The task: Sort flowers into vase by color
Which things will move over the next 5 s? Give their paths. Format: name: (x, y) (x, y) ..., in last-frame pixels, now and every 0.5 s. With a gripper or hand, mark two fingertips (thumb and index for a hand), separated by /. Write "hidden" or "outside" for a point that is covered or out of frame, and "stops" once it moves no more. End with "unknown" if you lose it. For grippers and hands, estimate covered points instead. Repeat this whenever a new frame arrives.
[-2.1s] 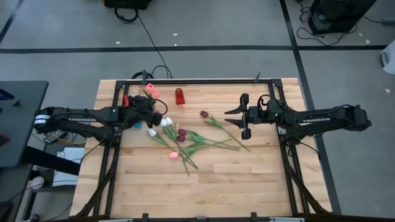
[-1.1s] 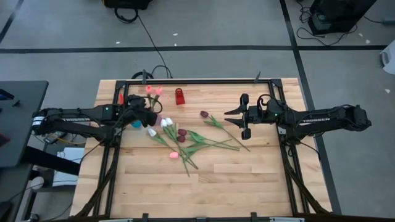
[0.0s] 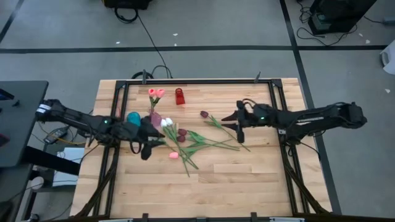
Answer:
dark red tulip: (221, 128) (221, 128) (220, 129) (203, 112) (182, 90) (164, 72) (163, 70) (163, 71) (167, 74) stops
robot's left gripper: (165, 136)/(166, 142) (172, 138)/(172, 145) (173, 140)/(173, 146) (174, 139)/(173, 146) (177, 133)/(177, 140) (176, 139)/(176, 146) (174, 141)/(174, 148) (173, 142)/(174, 148) (173, 139)/(174, 145) (173, 132)/(175, 138) (173, 132)/(175, 138)
robot's right gripper: (221, 124)/(221, 120) (222, 129)/(224, 125) (222, 132)/(223, 129) (206, 118)/(206, 117) (180, 91)/(180, 91) (166, 76)/(167, 76) (165, 70)/(165, 70) (166, 76)/(166, 75) (185, 91)/(186, 87) (199, 130)/(199, 126) (205, 139)/(206, 135)

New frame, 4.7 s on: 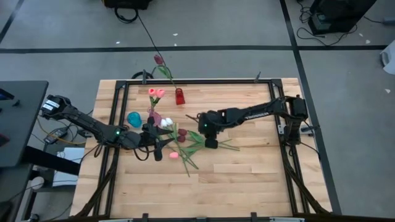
pink tulip: (157, 101) (157, 101) (157, 101) (154, 100) (173, 93) (178, 116) (178, 124) stops
dark red tulip: (203, 138) (203, 138) (202, 136) (181, 102) (175, 84) (173, 78) (173, 76) (175, 81) (178, 84) (183, 86) (187, 87)
robot's right gripper: (205, 136)/(205, 132) (206, 142)/(207, 138) (205, 135)/(205, 135) (183, 103)/(184, 103) (177, 82)/(177, 82) (171, 78)/(171, 78) (173, 74)/(174, 74) (173, 82)/(174, 81) (177, 89)/(179, 83) (189, 94)/(191, 86) (211, 100)/(213, 93)

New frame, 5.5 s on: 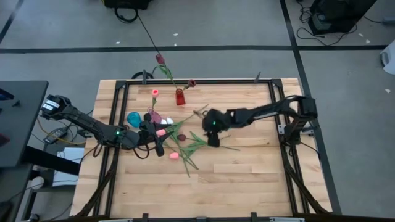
dark red tulip: (204, 142) (204, 142) (203, 138) (204, 115) (206, 87) (200, 67) (183, 59) (180, 63) (180, 68) (178, 74) (179, 77)
robot's left gripper: (171, 125)/(174, 131) (171, 125)/(174, 132) (172, 126)/(174, 132) (171, 133)/(172, 140) (171, 133)/(172, 140) (169, 129)/(172, 135) stops
robot's right gripper: (203, 135)/(204, 128) (191, 142)/(191, 135) (191, 139)/(191, 138) (188, 112)/(188, 112) (197, 91)/(197, 90) (198, 56)/(198, 56) (180, 49)/(180, 48) (179, 55)/(179, 54) (178, 61)/(178, 61) (178, 66)/(178, 65) (179, 76)/(177, 74)

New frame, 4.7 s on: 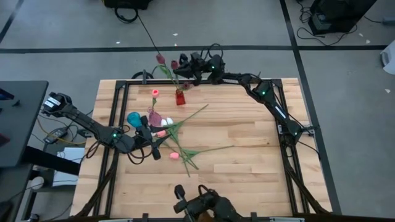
dark red tulip: (177, 77) (181, 77) (184, 75) (186, 73) stops
hand on the right: (197, 218)/(201, 212) (202, 216)/(207, 207) (206, 210)/(211, 200) (209, 203)/(215, 192) (215, 197)/(221, 185) (216, 194)/(224, 182) outside outside outside outside outside
robot's left gripper: (168, 128)/(171, 135) (169, 128)/(171, 135) (169, 128)/(171, 135) (168, 128)/(171, 135) (168, 128)/(171, 135) (168, 128)/(171, 135) (168, 128)/(171, 135) (168, 128)/(171, 134) (168, 125)/(170, 131) (160, 124)/(163, 130) (160, 129)/(163, 135)
robot's right gripper: (175, 72)/(174, 71) (182, 77)/(178, 73) (190, 68)/(185, 63) (193, 64)/(188, 60) (195, 64)/(191, 60) (197, 61)/(194, 57) (202, 51)/(195, 44) (204, 77)/(194, 70) (157, 78)/(155, 69) (173, 109)/(171, 101) (186, 134)/(184, 128)

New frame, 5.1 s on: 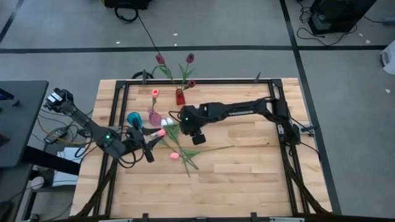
pink tulip: (196, 152) (196, 152) (196, 152) (196, 147) (196, 139) (188, 123) (185, 133) (183, 133) (183, 135) (169, 133) (143, 120)
robot's left gripper: (161, 129)/(164, 136) (161, 129)/(164, 135) (161, 129)/(164, 136) (161, 129)/(164, 136) (161, 129)/(164, 135) (174, 130)/(176, 136) (190, 132)/(191, 138) (194, 134)/(195, 139) (195, 136)/(195, 137) (178, 129)/(178, 129) (156, 116)/(156, 117)
robot's right gripper: (187, 133)/(185, 127) (192, 149)/(190, 143) (200, 154)/(199, 148) (202, 154)/(201, 151) (202, 141)/(202, 140) (193, 128)/(193, 127) (188, 135)/(188, 135) (186, 136)/(186, 136) (188, 139)/(188, 137) (201, 131)/(201, 125) (207, 123)/(207, 117)

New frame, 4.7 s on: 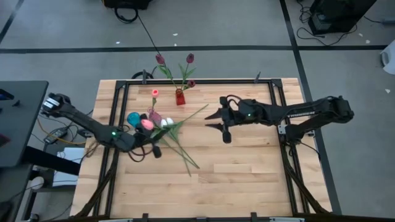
pink tulip: (154, 101) (154, 101) (154, 101) (154, 101) (154, 101) (154, 101) (157, 102) (161, 103) (160, 101) (161, 102) (164, 102)
pink tulip: (159, 131) (133, 112) (120, 101) (121, 102) (125, 103) (134, 102) (143, 100) (148, 98) (150, 96) (152, 93) (154, 92)
pink glass vase: (155, 117) (155, 117) (155, 117) (155, 117) (155, 117) (155, 118) (157, 119) (159, 118) (161, 116) (163, 114) (164, 114)
robot's left gripper: (170, 128)/(170, 128) (148, 111)/(149, 111) (136, 103)/(137, 104) (135, 101)/(136, 102) (138, 103)/(138, 103) (145, 105)/(146, 105) (153, 105)/(153, 105) (159, 106)/(159, 106) (159, 103)/(159, 103) (163, 100)/(164, 100) (163, 99)/(166, 102)

